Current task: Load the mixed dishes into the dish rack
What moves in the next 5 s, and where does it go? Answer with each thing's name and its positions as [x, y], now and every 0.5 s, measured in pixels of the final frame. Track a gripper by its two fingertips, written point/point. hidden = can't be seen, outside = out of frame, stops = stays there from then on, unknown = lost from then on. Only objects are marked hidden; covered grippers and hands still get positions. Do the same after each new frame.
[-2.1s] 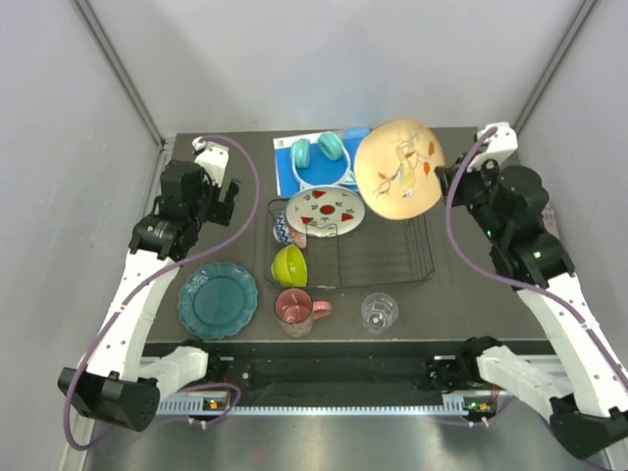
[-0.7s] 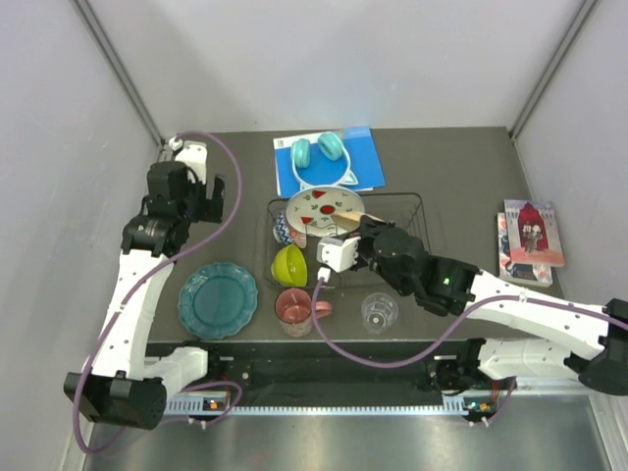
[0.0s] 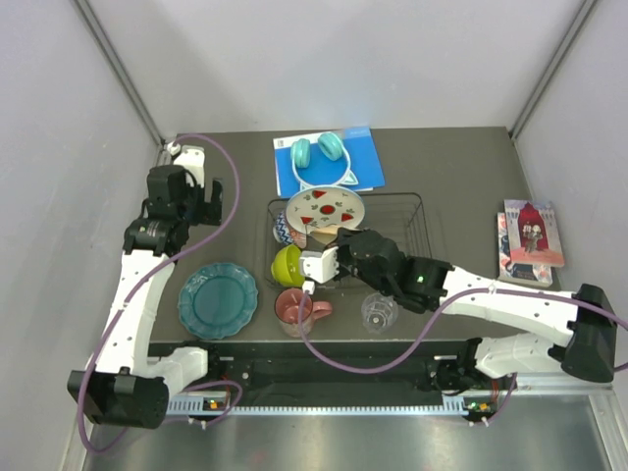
tan bird-pattern plate: [346, 238] [336, 238] [330, 237] [332, 234] [332, 233] [333, 235] [333, 235] [333, 235] [333, 235] [328, 236] [324, 236]
robot's right gripper: [339, 230]/[339, 230] [325, 232]/[325, 232] [316, 229]/[316, 226] [316, 224]/[316, 214] [308, 224]/[308, 224] [305, 239]/[305, 239] [295, 254]/[296, 232] [383, 175]/[430, 165] [400, 205]/[437, 209] [392, 219]/[427, 221] [386, 224]/[421, 224]

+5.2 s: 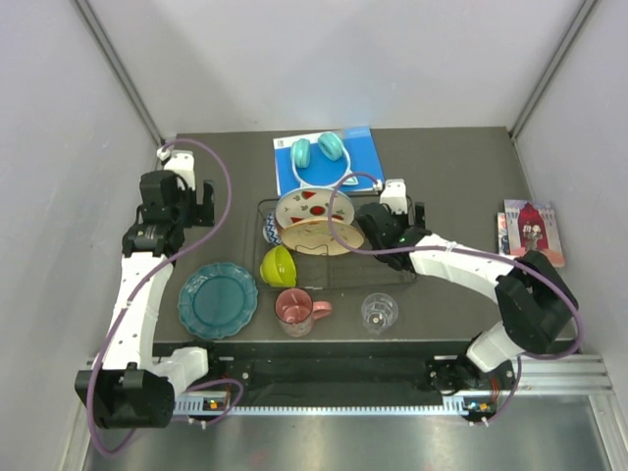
teal scalloped plate: [218, 300] [218, 300] [218, 300] [218, 300] [218, 300] [222, 300] [202, 272] [186, 241] [197, 202] [246, 206] [278, 223]
robot's left gripper: [168, 207]/[206, 208] [163, 218]/[202, 221] [178, 271]/[206, 272] [186, 279]/[208, 283] [187, 280]/[201, 284] [196, 284]/[198, 284] [174, 242]/[176, 243] [168, 226]/[170, 227] [174, 177]/[176, 178] [232, 182]/[233, 184] [277, 200]/[278, 203]
robot's right gripper: [381, 226]/[415, 225] [405, 220]/[441, 223] [421, 201]/[460, 208] [426, 203]/[466, 209] [425, 205]/[465, 211] [423, 210]/[463, 215] [421, 212]/[461, 216] [421, 211]/[461, 215] [423, 210]/[463, 215] [428, 209]/[468, 215] [431, 212]/[471, 218]

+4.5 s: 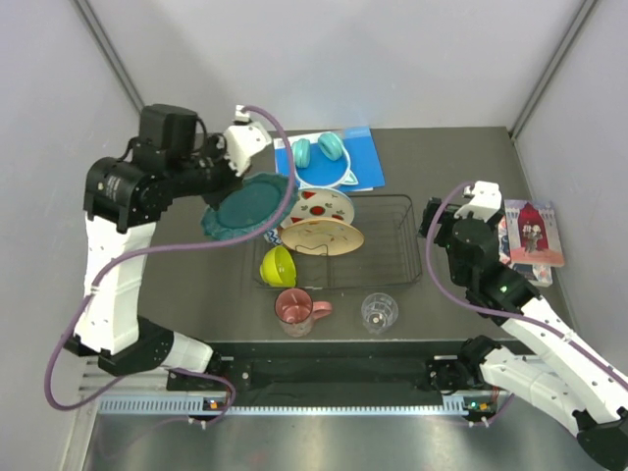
teal scalloped plate: [250, 207] [280, 225] [301, 246] [311, 256] [318, 252] [319, 250] hidden hidden [317, 255] stops
robot's left gripper: [241, 183]/[242, 185] [279, 202]/[280, 204] [306, 223]/[307, 225] [319, 236]/[319, 238] [323, 230]/[324, 232] [322, 226]/[323, 228] [316, 222]/[317, 224] [315, 230]/[315, 232] [316, 240]/[316, 242] [315, 250]/[315, 251] [307, 227]/[311, 266]

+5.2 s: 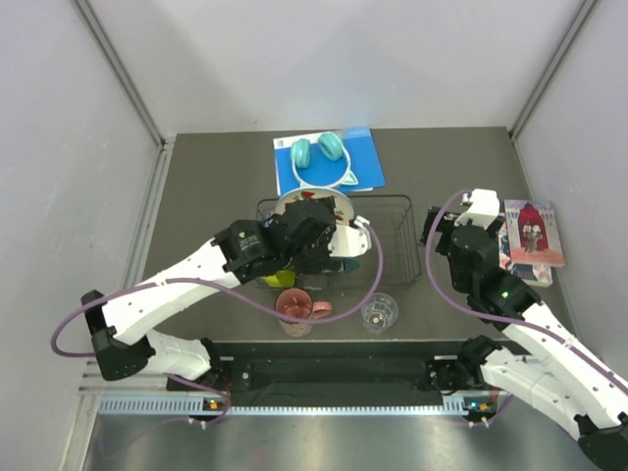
robot's left gripper: [309, 212]/[316, 252] [262, 174]/[287, 214] [197, 219]/[229, 250] [198, 227]/[231, 256] [205, 238]/[235, 267] [201, 242]/[233, 269] [206, 240]/[236, 267] [246, 276]/[262, 302] [259, 280]/[271, 303] [266, 276]/[277, 294] [244, 271]/[254, 285]
robot's right gripper: [430, 219]/[470, 224] [357, 264]/[395, 243] [325, 335]/[344, 298] [314, 321]/[330, 288] [296, 322]/[309, 290] [285, 325]/[292, 300] [295, 331]/[303, 303] [335, 276]/[359, 251] [343, 281]/[369, 261] [366, 268]/[397, 255] [419, 263]/[449, 269]

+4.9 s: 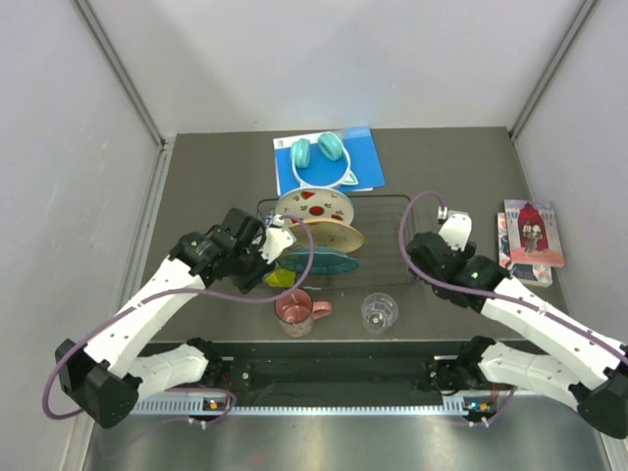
tan bird-pattern plate: [322, 236] [324, 234] [327, 226] [329, 219] stops
teal scalloped plate: [317, 260] [319, 258] [323, 249] [324, 243] stops
pink patterned mug: [298, 312] [298, 312] [298, 312] [298, 312] [298, 312] [298, 312] [298, 312] [299, 313] [297, 309] [291, 282] [310, 238]
black wire dish rack: [338, 242] [339, 240] [343, 232] [344, 225] stops
white watermelon-pattern plate: [315, 212] [317, 209] [322, 201] [323, 194] stops
lime green bowl: [279, 267] [280, 264] [283, 254] [285, 245] [285, 245] [285, 245] hidden hidden hidden hidden hidden
blue and white patterned bowl: [279, 230] [281, 227] [286, 217] [287, 209] stops
robot's left gripper: [246, 269]/[256, 284] [245, 277]/[253, 290] [253, 265]/[260, 275] [246, 248]/[260, 266] [257, 274]/[269, 297] [269, 289]/[278, 311] [278, 287]/[287, 305] [282, 294]/[290, 308] [284, 301]/[286, 304] [281, 265]/[282, 268] [263, 188]/[265, 192]
robot's right gripper: [419, 263]/[449, 268] [410, 270]/[436, 273] [413, 266]/[420, 266] [399, 250]/[420, 251] [402, 234]/[428, 236] [416, 231]/[441, 234] [418, 235]/[442, 238] [422, 235]/[446, 238] [427, 233]/[451, 235] [425, 225]/[449, 228] [362, 213]/[376, 214]

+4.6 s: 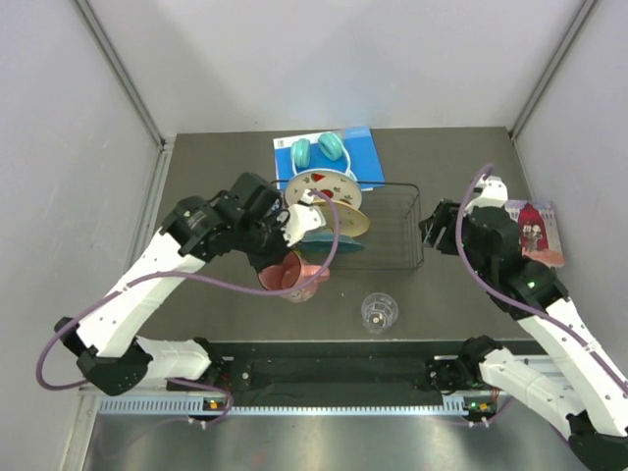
pink patterned mug: [290, 276] [313, 232] [333, 200] [338, 198] [340, 194] [342, 195] [343, 190] [368, 178] [387, 179] [384, 190] [383, 196]
robot's left gripper: [280, 258]/[281, 262] [269, 181]/[271, 185] [316, 189]/[317, 192] [322, 188]/[323, 191] [324, 183]/[326, 185] [327, 184]/[328, 187] [294, 178]/[311, 204] [232, 177]/[262, 206] [227, 187]/[256, 217] [226, 186]/[256, 216] [223, 184]/[253, 213]
robot's right gripper: [422, 222]/[447, 225] [353, 215]/[364, 217] [340, 221]/[336, 226] [337, 226]/[334, 228] [339, 228]/[334, 230] [336, 234]/[335, 235] [337, 233]/[337, 233] [369, 193]/[373, 192] [396, 213]/[400, 212] [390, 218]/[395, 217] [390, 216]/[394, 215]

